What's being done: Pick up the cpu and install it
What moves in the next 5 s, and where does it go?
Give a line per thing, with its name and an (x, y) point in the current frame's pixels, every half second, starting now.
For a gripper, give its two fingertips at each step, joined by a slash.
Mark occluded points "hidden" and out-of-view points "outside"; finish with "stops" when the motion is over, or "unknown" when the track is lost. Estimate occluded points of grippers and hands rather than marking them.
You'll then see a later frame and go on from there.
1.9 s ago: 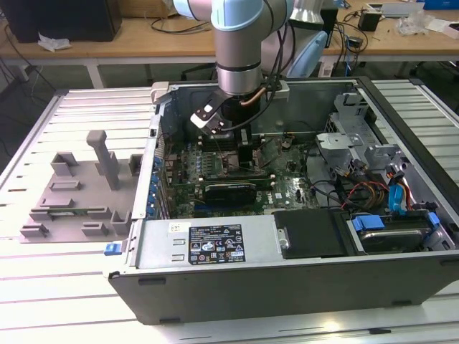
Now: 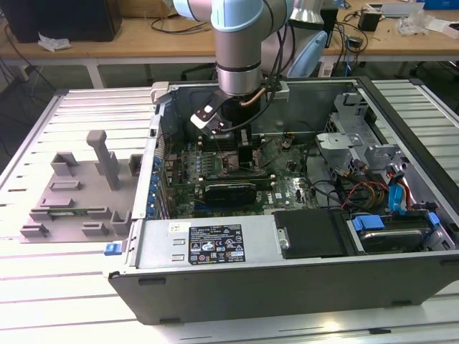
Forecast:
gripper: (244, 170)/(242, 157) (245, 170)/(243, 157) (246, 170)/(243, 157) (246, 170)/(243, 157) (246, 171)/(243, 156) (246, 167)/(243, 151) (246, 167)/(243, 151) (245, 164)/(244, 156) (245, 160)/(245, 160) stops

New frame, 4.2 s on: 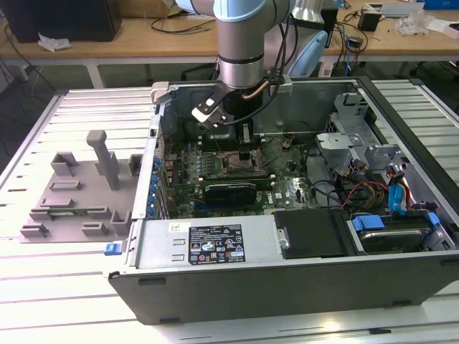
gripper: (245, 160)/(245, 160) (244, 160)/(244, 160) (242, 162)/(242, 161) (242, 163)/(241, 163) (242, 163)/(242, 163) (242, 162)/(242, 162) (242, 156)/(242, 155) (242, 147)/(242, 146) stops

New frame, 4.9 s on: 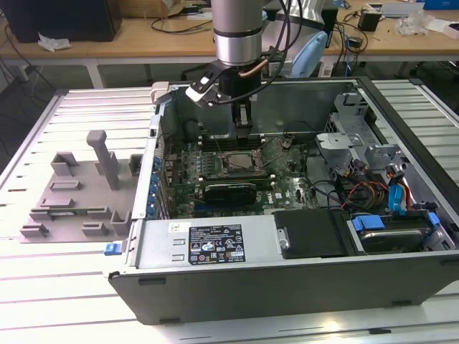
gripper: (242, 146)/(242, 146) (242, 145)/(242, 145) (243, 139)/(243, 139) (243, 138)/(243, 137) (244, 137)/(244, 137) (246, 137)/(246, 137) (252, 137)/(251, 137) (257, 137)/(257, 137) (262, 137)/(262, 136) (267, 136)/(267, 136) (272, 136)/(272, 136)

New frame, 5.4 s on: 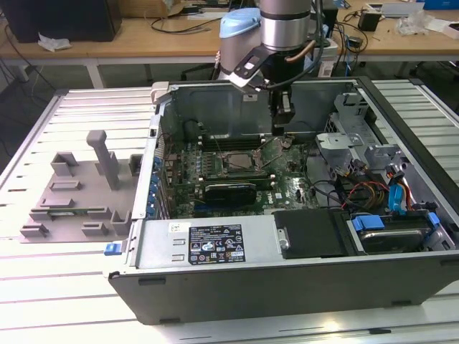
metal CPU socket retention plate: (270, 153) (270, 153) (270, 153) (270, 153) (270, 153) (270, 153) (270, 152) (269, 152) (267, 151) (263, 150) (257, 149)
gripper: (277, 136)/(277, 136) (288, 138)/(288, 138) (292, 142)/(292, 142) (292, 144)/(292, 144) (290, 145)/(290, 145) (289, 147)/(289, 146) (288, 148)/(288, 148) (286, 148)/(286, 148) (284, 148)/(284, 148) (277, 149)/(277, 148) (269, 149)/(269, 149)

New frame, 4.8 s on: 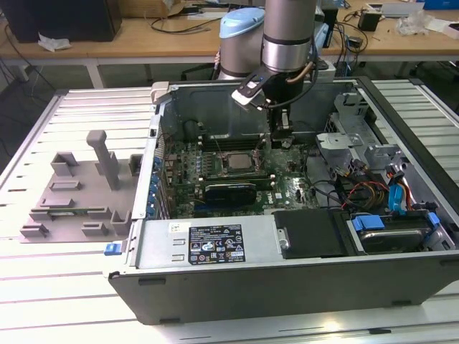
metal CPU socket retention plate: (260, 150) (256, 149) (248, 154) (240, 161) stops
gripper: (273, 149)/(273, 149) (266, 149)/(266, 149) (262, 149)/(262, 149) (260, 149)/(260, 149) (253, 151)/(253, 151) (247, 154)/(247, 154) stops

